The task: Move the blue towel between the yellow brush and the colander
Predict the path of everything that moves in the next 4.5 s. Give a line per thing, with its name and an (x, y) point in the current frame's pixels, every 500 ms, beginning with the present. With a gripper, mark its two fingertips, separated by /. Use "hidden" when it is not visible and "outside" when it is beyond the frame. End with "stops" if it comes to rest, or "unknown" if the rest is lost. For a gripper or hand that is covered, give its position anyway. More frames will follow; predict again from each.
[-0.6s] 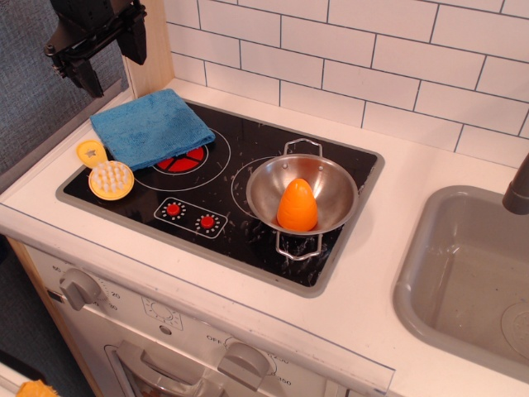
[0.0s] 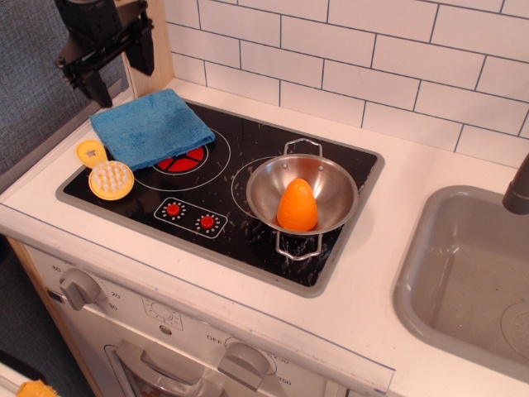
blue towel: (151, 129) (152, 128) (152, 126) (155, 129) (166, 143) (197, 172) (207, 195) (203, 202) (200, 206) (200, 206)
black robot gripper: (107, 106)/(148, 74) (115, 123)/(153, 93) (122, 140)/(158, 112) (129, 149)/(164, 122) (141, 162)/(177, 133) (176, 194)/(213, 163) (197, 217)/(233, 183) (198, 217)/(235, 183) (199, 194)/(239, 158) (197, 167)/(240, 132)

